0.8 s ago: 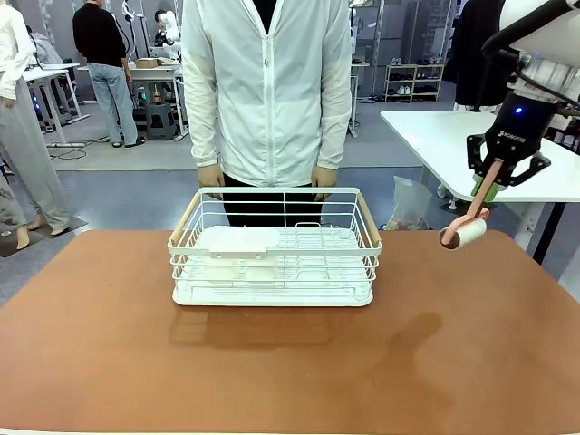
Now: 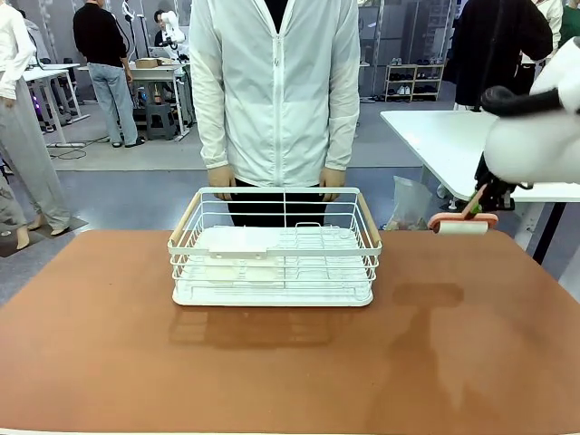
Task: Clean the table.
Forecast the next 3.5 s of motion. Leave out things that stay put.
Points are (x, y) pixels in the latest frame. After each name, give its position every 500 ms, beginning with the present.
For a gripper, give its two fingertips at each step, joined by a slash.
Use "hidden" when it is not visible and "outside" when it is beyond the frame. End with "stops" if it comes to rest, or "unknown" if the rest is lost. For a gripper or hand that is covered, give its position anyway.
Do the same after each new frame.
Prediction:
pink lint roller: (465, 217) (465, 243) (462, 260) (458, 267) (457, 271) (457, 276) (459, 282) (460, 286)
robot's right gripper: (477, 213)/(475, 205) (480, 234)/(478, 226) (472, 252)/(470, 244) (470, 267)/(462, 239) (480, 275)/(465, 242) (491, 277)/(472, 244) stops

